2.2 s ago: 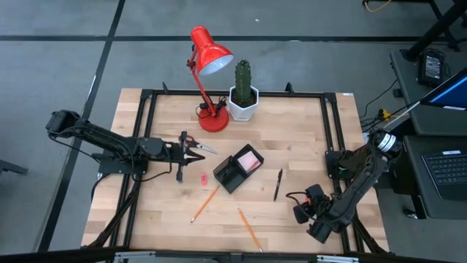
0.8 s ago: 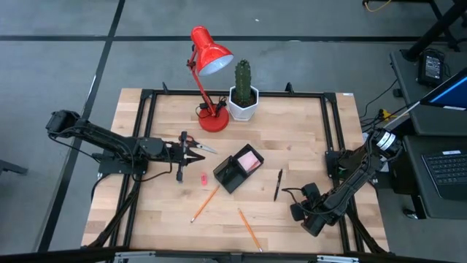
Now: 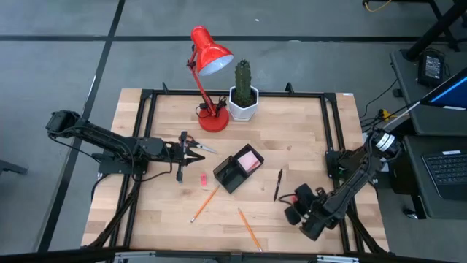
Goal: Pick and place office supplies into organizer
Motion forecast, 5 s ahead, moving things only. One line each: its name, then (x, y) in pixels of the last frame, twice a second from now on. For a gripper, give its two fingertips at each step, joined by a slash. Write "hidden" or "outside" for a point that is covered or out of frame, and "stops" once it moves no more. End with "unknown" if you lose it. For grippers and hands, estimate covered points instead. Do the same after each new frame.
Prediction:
small red eraser: (296, 199) (284, 197) (263, 187) (248, 180) (241, 179) (236, 182) (233, 183) stops
robot's right gripper: (294, 203)/(297, 201) (282, 199)/(285, 197) (262, 190)/(263, 186) (244, 185)/(245, 180) (241, 182)/(241, 178) (237, 184)/(237, 180) (233, 185)/(233, 181) (233, 185)/(233, 181) (233, 183)/(233, 179) stops

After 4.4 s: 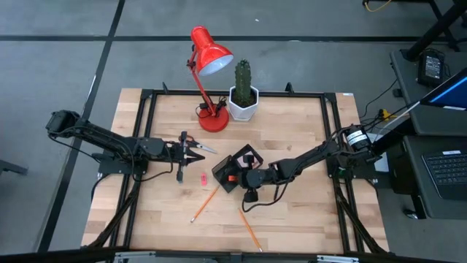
robot's right gripper: (234, 181)/(234, 177) (234, 182)/(233, 176) (235, 181)/(234, 174) (250, 176)/(250, 176) (274, 160)/(274, 159) (289, 150)/(290, 149) (291, 149)/(293, 148) (290, 149)/(293, 147) (285, 153)/(291, 151) (283, 149)/(290, 149) (282, 156)/(289, 156)

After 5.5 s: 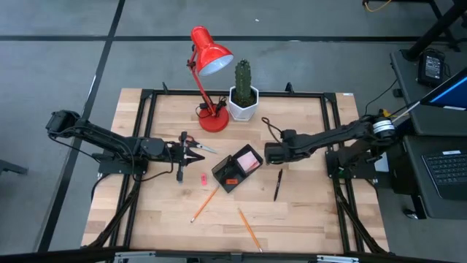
robot's right gripper: (280, 149)/(287, 149) (283, 149)/(290, 151) (286, 149)/(293, 152) (286, 149)/(293, 152) (286, 148)/(291, 150) (286, 148)/(291, 151) (286, 148)/(292, 151) (288, 149)/(290, 150) (284, 149)/(286, 149) (276, 143)/(278, 143) (263, 156)/(265, 154)

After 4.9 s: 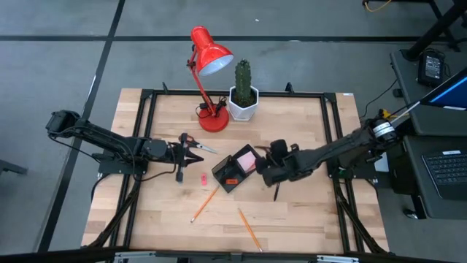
robot's left gripper: (204, 160)/(204, 160) (204, 160)/(204, 160) (204, 160)/(204, 160) (204, 160)/(204, 160) (204, 160)/(204, 160) (204, 160)/(204, 160) (204, 160)/(204, 160) (204, 159)/(204, 159) (206, 155)/(206, 155) (203, 135)/(204, 136) (194, 127)/(198, 131)
robot's right gripper: (266, 151)/(269, 150) (254, 174)/(256, 171) (242, 187)/(244, 184) (237, 184)/(238, 181) (234, 183)/(235, 180) (234, 183)/(235, 180) (234, 187)/(235, 180) (249, 178)/(250, 172) (264, 165)/(264, 165) (270, 155)/(270, 154) (272, 154)/(272, 153)

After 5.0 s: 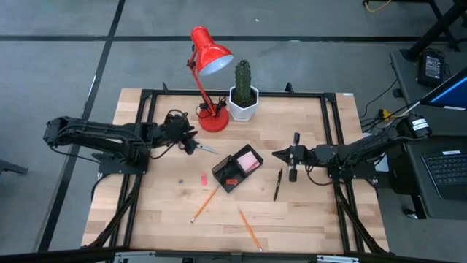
scissors with red and black handles: (196, 145) (196, 145) (196, 145) (196, 145) (196, 145) (196, 145) (197, 144) (197, 143) (196, 142) (195, 137) (197, 135)
robot's left gripper: (195, 128)/(198, 131) (197, 125)/(201, 129) (186, 128)/(189, 132) (179, 132)/(182, 135) (181, 133)/(184, 136) (180, 135)/(183, 139) (180, 138)/(183, 142) (181, 141)/(182, 141) (181, 140)/(181, 140) (176, 129)/(176, 129) (178, 129)/(178, 130)

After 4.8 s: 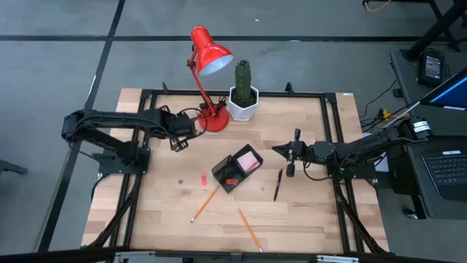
scissors with red and black handles: (196, 132) (201, 140) (208, 149) (214, 152) (214, 154) (214, 154) (215, 153) (216, 153) (216, 156) (217, 159) (218, 160)
robot's left gripper: (177, 127)/(177, 128) (179, 133)/(179, 134) (190, 140)/(190, 140) (192, 139)/(192, 140) (199, 134)/(198, 135) (211, 126)/(211, 127) (212, 132)/(211, 132) (211, 136)/(211, 136) (212, 142)/(212, 142) (217, 146)/(216, 146) (218, 147)/(217, 148)

